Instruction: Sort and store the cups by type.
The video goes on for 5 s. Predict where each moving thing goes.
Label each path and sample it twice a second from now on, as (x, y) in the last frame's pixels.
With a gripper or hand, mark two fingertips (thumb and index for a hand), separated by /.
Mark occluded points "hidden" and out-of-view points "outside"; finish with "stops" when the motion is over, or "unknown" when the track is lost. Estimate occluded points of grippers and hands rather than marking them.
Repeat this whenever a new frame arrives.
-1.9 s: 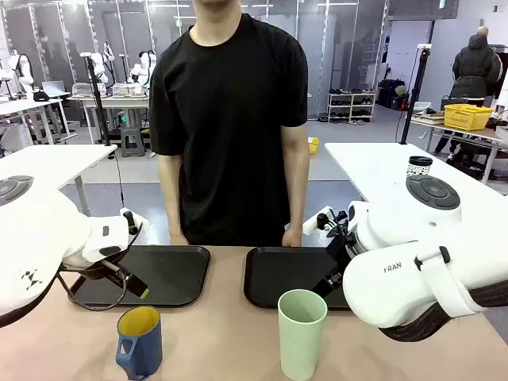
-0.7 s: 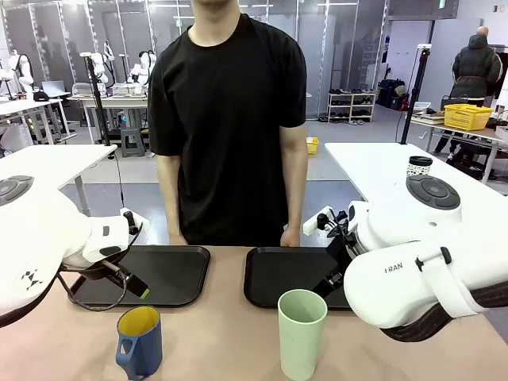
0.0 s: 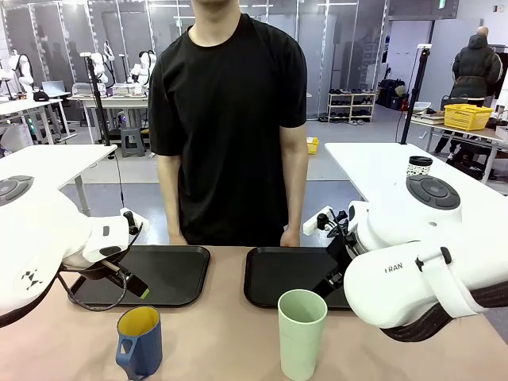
hand on the left: (188, 253)/(183, 264) (188, 253)/(183, 264) (188, 253)/(182, 264) (187, 253)/(182, 264) (187, 253)/(181, 264) (186, 253)/(180, 264) (185, 253)/(179, 264) (184, 253)/(179, 264) (183, 253)/(178, 263) (178, 251)/(172, 261) (174, 249)/(167, 260)
hand on the right: (282, 249)/(287, 260) (282, 249)/(287, 260) (282, 249)/(287, 260) (282, 249)/(287, 260) (281, 249)/(286, 260) (280, 249)/(286, 260) (280, 249)/(286, 260) (280, 249)/(285, 260) (273, 240)/(282, 250) (261, 207)/(277, 229) (251, 187)/(272, 215)
robot's left gripper: (144, 292)/(119, 275) (151, 274)/(125, 259) (149, 217)/(119, 204) (152, 209)/(122, 194) (143, 216)/(112, 203) (105, 252)/(74, 246) (82, 270)/(48, 268) stops
robot's right gripper: (345, 272)/(319, 293) (365, 237)/(337, 259) (364, 184)/(327, 211) (357, 185)/(318, 210) (370, 191)/(332, 214) (395, 234)/(363, 250) (399, 257)/(366, 266) (415, 268)/(379, 273) (410, 266)/(375, 272) stops

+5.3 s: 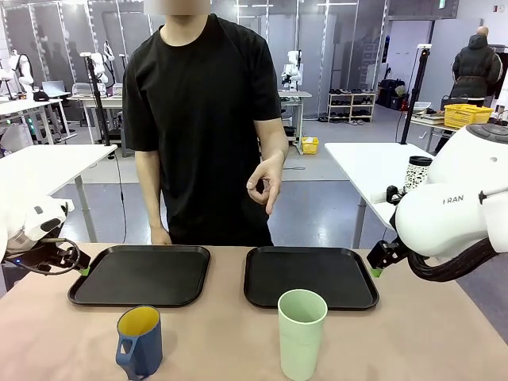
hand on the left: (171, 249)/(164, 260) (176, 251)/(170, 261) (181, 252)/(176, 263) (186, 253)/(180, 264) stops
hand on the right: (248, 187)/(268, 214) (252, 191)/(271, 220) (256, 196)/(275, 226) (260, 200)/(277, 231) (262, 201)/(278, 233) (262, 202)/(279, 233) (261, 201)/(278, 232) (261, 202)/(278, 233) (260, 202)/(278, 233) (258, 203)/(275, 234) (257, 204)/(273, 234)
robot's right gripper: (412, 266)/(377, 272) (410, 261)/(392, 285) (408, 252)/(413, 286) (394, 255)/(402, 289) (372, 276)/(386, 311) (351, 279)/(360, 315) (353, 310)/(367, 348) (354, 314)/(368, 351) (340, 317)/(355, 353) (321, 308)/(336, 343) (313, 313)/(328, 347)

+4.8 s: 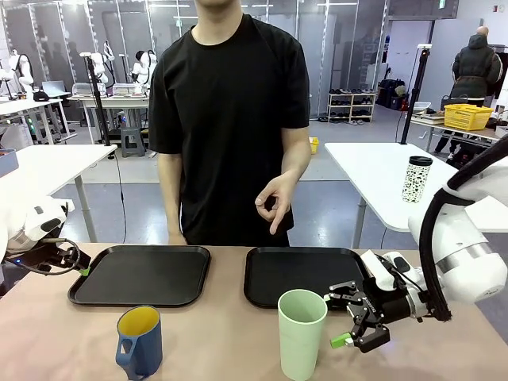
light green cup: (302, 334) (302, 334) (301, 334) (300, 334) (298, 334) (297, 333) (295, 331) (292, 306) (288, 271) stops
hand on the right: (256, 203)/(272, 234) (258, 204)/(274, 234) (257, 204)/(273, 235) (258, 205)/(274, 236) (259, 204)/(275, 235) (260, 206)/(271, 229) (261, 209)/(264, 218) (291, 244)/(298, 252) (289, 245)/(293, 255) (289, 245)/(293, 255) (282, 209)/(288, 219)
robot's right gripper: (315, 310)/(330, 344) (308, 319)/(326, 354) (297, 318)/(316, 353) (288, 329)/(311, 363) (279, 326)/(303, 359) (276, 330)/(298, 359) (276, 329)/(296, 357) (276, 302)/(289, 331) (275, 264)/(280, 291) stops

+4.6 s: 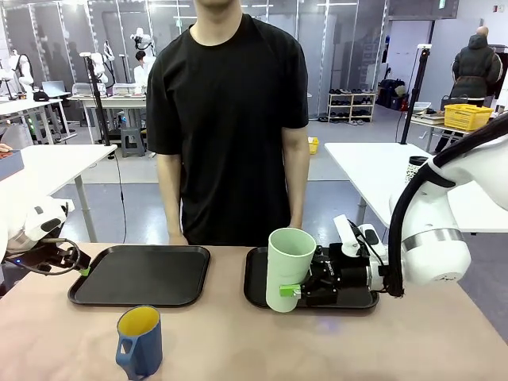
light green cup: (288, 269) (288, 269) (288, 269) (288, 269) (301, 256) (314, 244) (326, 229) (326, 228) (321, 232) (314, 239) (310, 247)
hand on the left: (189, 253)/(183, 264) (190, 253)/(184, 263) (188, 252)/(182, 262) (175, 250)/(169, 261) (180, 251)/(174, 262) (185, 253)/(179, 263) stops
hand on the right: (289, 245)/(293, 255) (281, 200)/(287, 210) (271, 169)/(280, 183) (258, 198)/(273, 227) (259, 202)/(273, 231) (259, 206)/(273, 235) stops
robot's right gripper: (276, 262)/(279, 288) (276, 263)/(279, 289) (276, 263)/(279, 289) (276, 263)/(279, 289) (276, 262)/(279, 288) (297, 244)/(298, 265) (319, 226)/(318, 241) (319, 224)/(317, 237) (316, 230)/(311, 242) (310, 238)/(302, 250) (306, 246)/(298, 258)

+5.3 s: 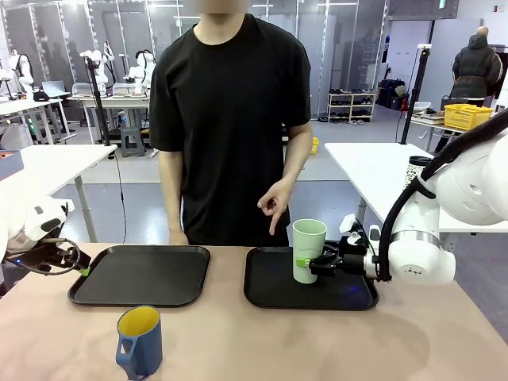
hand on the left: (189, 251)/(183, 262) (189, 251)/(183, 262) (189, 251)/(183, 262) (188, 251)/(183, 262) (187, 251)/(182, 262) (187, 251)/(181, 262) (187, 251)/(182, 262) (188, 250)/(183, 261) (188, 250)/(183, 261) (177, 216)/(170, 220) (144, 113)/(129, 104)
hand on the right: (259, 205)/(271, 234) (260, 210)/(269, 228) (262, 215)/(266, 222) (272, 231)/(277, 238) (282, 246)/(288, 254) stops
robot's right gripper: (306, 246)/(298, 259) (309, 246)/(299, 261) (309, 249)/(301, 264) (319, 256)/(312, 270) (342, 256)/(333, 271) (356, 257)/(345, 273) (356, 258)/(346, 274) (356, 258)/(346, 274) (357, 258)/(347, 275) (398, 269)/(396, 299) (431, 286)/(444, 320)

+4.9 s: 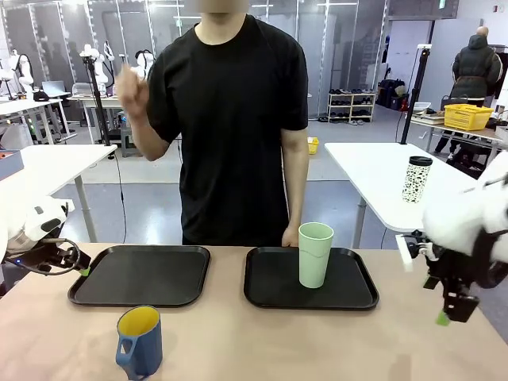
hand on the left: (136, 84)/(125, 64) (175, 230)/(148, 264) (171, 230)/(144, 264) (176, 234)/(148, 267) (180, 238)/(150, 271) (180, 237)/(150, 271) (181, 236)/(151, 269) stops
hand on the right: (283, 247)/(290, 255) (275, 243)/(283, 245) (275, 239)/(279, 245) (280, 242)/(286, 249) (285, 246)/(291, 252) stops
robot's left gripper: (86, 271)/(51, 270) (86, 271)/(51, 270) (86, 271)/(51, 270) (86, 272)/(52, 268) (67, 281)/(55, 256) (59, 312)/(74, 279) (59, 312)/(73, 279) (74, 321)/(92, 287) (76, 338)/(99, 303) (77, 350)/(100, 311) (80, 345)/(102, 307)

